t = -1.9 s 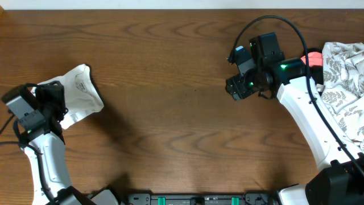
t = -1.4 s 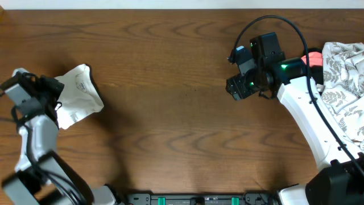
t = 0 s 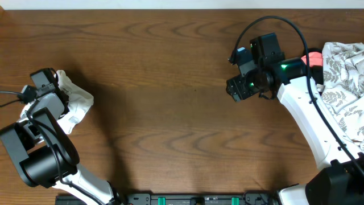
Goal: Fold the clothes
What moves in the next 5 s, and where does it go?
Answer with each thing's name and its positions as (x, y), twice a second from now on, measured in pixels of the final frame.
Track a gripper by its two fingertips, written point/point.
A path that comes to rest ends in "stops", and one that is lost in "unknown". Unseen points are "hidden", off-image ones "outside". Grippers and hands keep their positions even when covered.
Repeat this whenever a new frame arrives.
white shirt with green print: (58, 104) (57, 107) (57, 110) (53, 107) (52, 102) (54, 97) (54, 94) stops
robot's left gripper: (48, 111)/(52, 105) (34, 111)/(49, 89) (61, 103)/(61, 102) (66, 111)/(66, 111) (64, 90)/(65, 89) (50, 79)/(69, 61) (93, 78)/(121, 72) (104, 84)/(132, 81) (99, 112)/(130, 112) (99, 115)/(130, 115) (99, 116)/(130, 115)
robot's right gripper: (228, 90)/(245, 82) (228, 91)/(245, 83) (228, 91)/(245, 83) (228, 92)/(245, 84) (227, 92)/(244, 84) (223, 92)/(247, 82) (233, 71)/(259, 65) (253, 76)/(281, 74) (265, 118)/(298, 113) (263, 146)/(295, 141) (266, 145)/(300, 138)

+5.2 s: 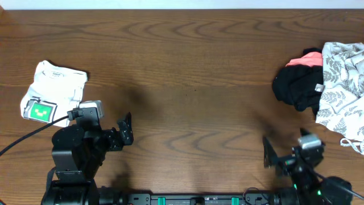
robot's left gripper: (99, 116)/(130, 115) (99, 116)/(130, 116) (99, 116)/(130, 116) (100, 116)/(130, 116) (92, 135)/(124, 132) (90, 127)/(120, 124) (86, 112)/(118, 110) (94, 117)/(124, 115) stops
robot's right gripper: (264, 133)/(299, 125) (258, 115)/(290, 107) (256, 118)/(287, 111) stops

